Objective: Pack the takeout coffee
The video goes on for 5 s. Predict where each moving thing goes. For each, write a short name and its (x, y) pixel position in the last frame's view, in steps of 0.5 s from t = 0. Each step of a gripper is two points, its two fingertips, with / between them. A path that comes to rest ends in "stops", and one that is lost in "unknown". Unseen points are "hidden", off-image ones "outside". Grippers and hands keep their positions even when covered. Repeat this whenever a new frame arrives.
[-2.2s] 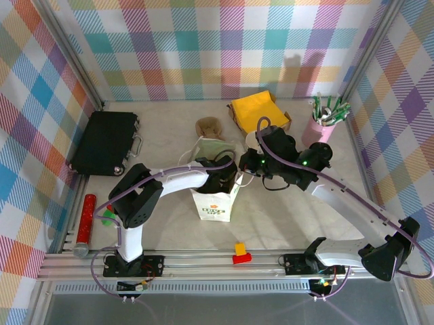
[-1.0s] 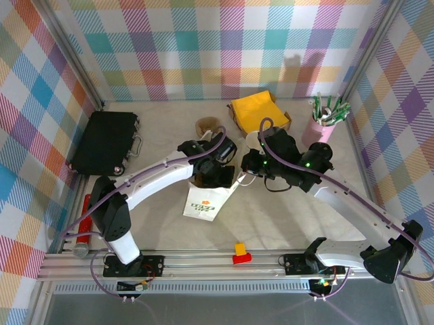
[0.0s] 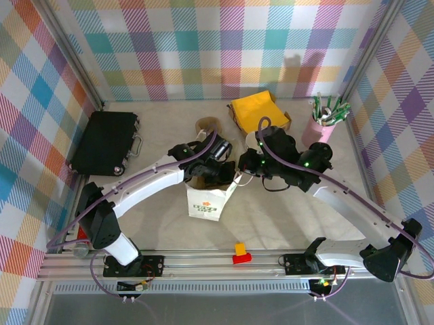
white paper bag: (214, 181) (217, 180) (219, 181) (217, 190) (215, 198) (227, 192) (227, 184) (233, 182) (236, 181) stops
brown pulp cup carrier: (211, 184) (218, 183) (222, 184) (216, 188) (209, 191) (226, 188) (230, 189) (234, 189) stops
robot's left gripper: (233, 181)/(233, 181) (235, 169)/(235, 169) (200, 152)/(200, 152) (177, 152)/(177, 152) (175, 151)/(175, 151) (177, 151)/(177, 151) (179, 152)/(180, 152) (176, 156)/(176, 156) (181, 163)/(188, 163) (194, 190)/(207, 189) (207, 199)/(219, 203)
robot's right gripper: (240, 163)/(241, 163) (242, 162)/(243, 162) (240, 163)/(241, 163) (239, 172)/(240, 172) (242, 180)/(242, 179) (247, 178)/(247, 177) (250, 173)/(251, 173) (255, 158)/(267, 163) (260, 140)/(278, 147) (279, 145)/(300, 153) (280, 149)/(303, 159)

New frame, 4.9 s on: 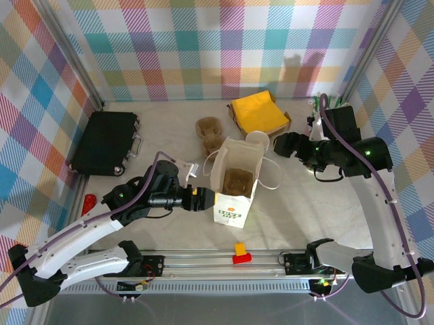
white paper bag: (236, 181) (242, 181) (241, 181) (236, 177) (242, 176) stops
brown pulp cup carrier: (237, 189) (240, 189) (241, 188) (236, 184) (241, 183) stops
green coffee cup with black lid: (318, 157) (318, 157) (318, 157) (318, 157) (318, 157) (318, 157) (318, 157) (318, 157) (318, 157) (315, 161) (310, 169)
robot's left gripper: (203, 195)/(216, 197) (221, 200)/(232, 206) (216, 192)/(227, 199) (191, 176)/(207, 178) (215, 190)/(228, 196) (216, 192)/(228, 200) (195, 186)/(208, 195) stops
robot's right gripper: (278, 148)/(300, 157) (301, 146)/(321, 160) (311, 142)/(336, 153) (312, 145)/(339, 154) (312, 148)/(337, 157) (312, 143)/(336, 151) (311, 147)/(334, 153) (313, 148)/(333, 154) (313, 149)/(331, 154) (313, 150)/(330, 155) (308, 155)/(325, 160)

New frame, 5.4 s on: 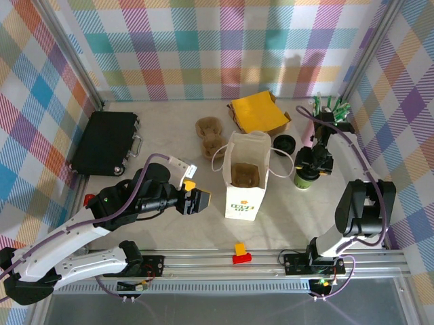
green coffee cup with black lid: (307, 175) (305, 177) (304, 177) (304, 177) (304, 177) (304, 177) (304, 177) (305, 174) (307, 164) (305, 153) (294, 143)
robot's left gripper: (195, 185)/(210, 195) (195, 185)/(210, 194) (195, 185)/(210, 194) (195, 185)/(210, 194) (196, 185)/(210, 194) (197, 185)/(211, 195) (198, 185)/(213, 194) (198, 185)/(212, 194) (204, 187)/(217, 195) (226, 201)/(237, 210) (243, 207)/(254, 218)
robot's right gripper: (300, 168)/(318, 172) (297, 171)/(317, 176) (297, 172)/(317, 177) (297, 171)/(317, 176) (297, 171)/(316, 175) (297, 172)/(316, 176) (296, 172)/(314, 175) (297, 174)/(314, 177) (303, 156)/(322, 159) (302, 148)/(323, 152) (293, 138)/(313, 141)

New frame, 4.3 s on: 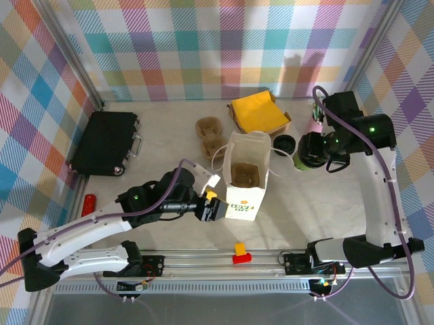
green coffee cup with black lid: (308, 157) (299, 147) (285, 140) (265, 143) (254, 145) (242, 147) (235, 149) (245, 151) (250, 156) (250, 165) (252, 170)
robot's left gripper: (217, 196)/(228, 206) (237, 204)/(248, 214) (250, 208)/(261, 218) (249, 205)/(260, 216) (247, 205)/(259, 216) (246, 205)/(258, 216) (244, 206)/(256, 216) (242, 204)/(253, 215) (234, 204)/(246, 217) (247, 217)/(257, 231) (265, 219)/(274, 233)
robot's right gripper: (305, 152)/(325, 155) (298, 142)/(319, 145) (284, 136)/(305, 139) (264, 140)/(284, 140) (259, 134)/(280, 134) (241, 143)/(261, 141) (231, 146)/(251, 144) (243, 144)/(264, 141) (247, 153)/(268, 151) (247, 163)/(266, 162) (249, 162)/(269, 162)

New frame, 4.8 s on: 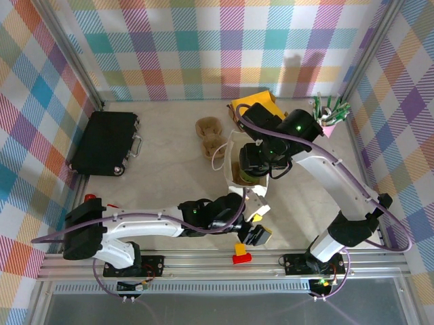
white paper bag: (247, 175) (247, 175) (248, 175) (251, 176) (254, 177) stops
green coffee cup with black lid: (252, 170) (253, 170) (254, 171) (256, 172) (257, 174) (258, 176) (258, 179) (256, 181) stops
robot's left gripper: (261, 219)/(270, 233) (251, 213)/(260, 229) (220, 199)/(234, 216) (245, 211)/(253, 227) (244, 207)/(252, 224) (228, 201)/(238, 219) (225, 201)/(235, 219) (224, 202)/(234, 219) (223, 202)/(233, 220) (224, 204)/(234, 222) (226, 204)/(235, 221)
robot's right gripper: (248, 163)/(268, 162) (250, 162)/(270, 161) (250, 163)/(269, 162) (252, 162)/(271, 162) (253, 163)/(272, 163) (252, 170)/(270, 169) (250, 175)/(269, 173) (248, 177)/(266, 175) (249, 178)/(266, 176) stops

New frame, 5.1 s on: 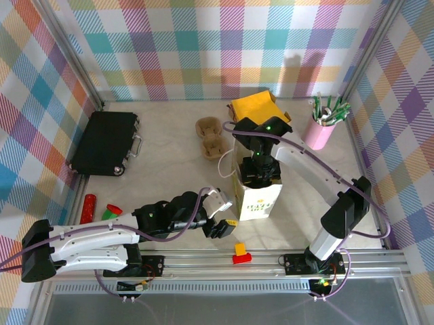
robot's left gripper: (226, 204)/(236, 221) (226, 205)/(236, 222) (227, 205)/(237, 222) (227, 205)/(237, 222) (227, 205)/(237, 222) (228, 205)/(238, 222) (228, 206)/(238, 223) (232, 206)/(241, 223) (238, 208)/(247, 225) stops

